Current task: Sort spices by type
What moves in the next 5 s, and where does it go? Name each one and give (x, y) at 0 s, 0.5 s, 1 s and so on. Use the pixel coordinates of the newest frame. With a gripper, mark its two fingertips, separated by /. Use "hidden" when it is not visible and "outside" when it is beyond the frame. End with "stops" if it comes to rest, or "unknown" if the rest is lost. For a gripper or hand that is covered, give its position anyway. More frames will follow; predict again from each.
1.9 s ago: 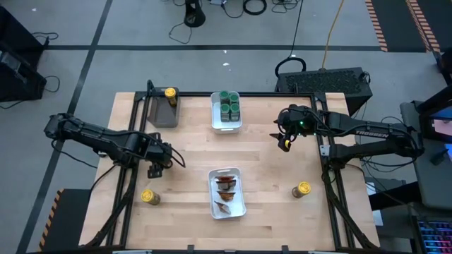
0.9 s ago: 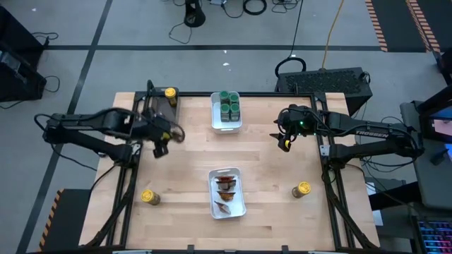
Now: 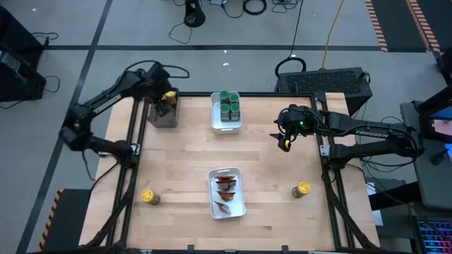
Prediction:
yellow-lidded spice jar: (167, 100) (169, 105) (169, 107) stops
robot's left gripper: (158, 96)/(164, 105) (166, 100)/(171, 108) (166, 101)/(172, 110) (166, 102)/(172, 110) (166, 101)/(171, 110) (163, 96)/(169, 105) (167, 106)/(171, 116) (174, 136)/(175, 148) (158, 160)/(161, 172) (152, 177)/(155, 189) (152, 183)/(154, 196)

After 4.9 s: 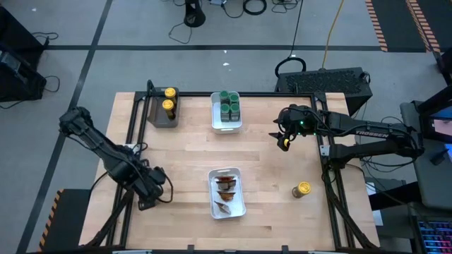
robot's left gripper: (151, 183)/(153, 196) (152, 183)/(154, 196) (153, 180)/(155, 194) (155, 181)/(156, 194) (157, 181)/(158, 195) (158, 180)/(160, 193) (159, 185)/(157, 199) (155, 190)/(152, 203) (151, 190)/(147, 204) (146, 189)/(142, 203) (146, 189)/(142, 203)

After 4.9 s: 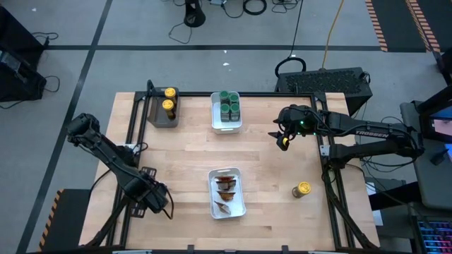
yellow-lidded spice jar: hidden hidden hidden (163, 157) (164, 135) (159, 107) (155, 99) (157, 101) (159, 99) stops
robot's left gripper: (146, 189)/(142, 203) (146, 190)/(142, 201) (152, 184)/(150, 196) (154, 162)/(155, 173) (156, 137)/(160, 146) (147, 107)/(154, 114) (146, 99)/(153, 105) (151, 97)/(158, 103) (156, 95)/(163, 99) stops

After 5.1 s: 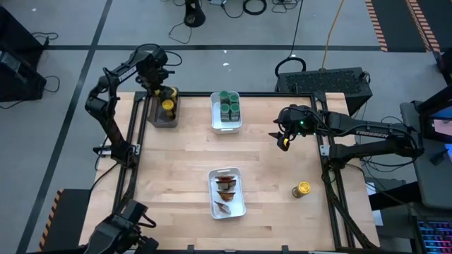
yellow-lidded spice jar: (302, 190) (302, 190) (302, 190) (302, 190) (302, 190) (302, 190) (302, 190) (302, 190) (296, 184) (278, 171) (254, 154)
robot's left gripper: (154, 94)/(163, 100) (156, 99)/(165, 104) (184, 110)/(188, 120) (208, 141)/(206, 154) (215, 152)/(212, 167) (218, 152)/(214, 167) (218, 152)/(215, 167) (219, 149)/(216, 164) (218, 149)/(215, 164) (216, 149)/(213, 165) (214, 150)/(212, 165)
robot's right gripper: (268, 133)/(273, 122) (268, 133)/(273, 122) (268, 133)/(273, 122) (269, 140)/(273, 131) (276, 178)/(280, 170) (296, 189)/(304, 178) (303, 194)/(309, 182) (303, 194)/(308, 182) (303, 194)/(306, 186) (276, 162)/(278, 153) (248, 142)/(247, 133)

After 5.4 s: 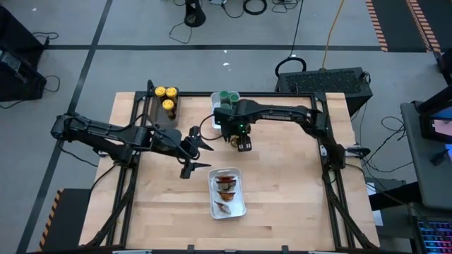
robot's left gripper: (214, 150)/(211, 165) (214, 150)/(211, 165) (214, 149)/(211, 164) (221, 137)/(223, 151) (237, 123)/(239, 135) (235, 126)/(242, 133) (233, 126)/(241, 134) (235, 128)/(242, 137) (235, 128)/(242, 138) stops
robot's right gripper: (243, 141)/(242, 132) (242, 143)/(241, 132) (245, 138)/(243, 127) (258, 124)/(260, 111) (270, 133)/(275, 122) (274, 135)/(278, 125) stops

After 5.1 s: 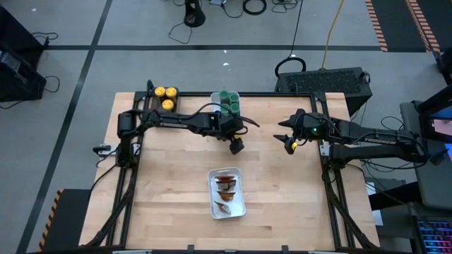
yellow-lidded spice jar: (236, 140) (235, 140) (235, 140) hidden hidden hidden hidden (162, 107) stops
robot's left gripper: (234, 130)/(241, 142) (234, 130)/(241, 141) (234, 131)/(240, 140) (224, 127)/(229, 136) (181, 111)/(189, 120) (152, 103)/(162, 107) (147, 100)/(158, 103) (152, 98)/(162, 101) (156, 98)/(166, 101) (156, 99)/(166, 102) (153, 100)/(166, 104)

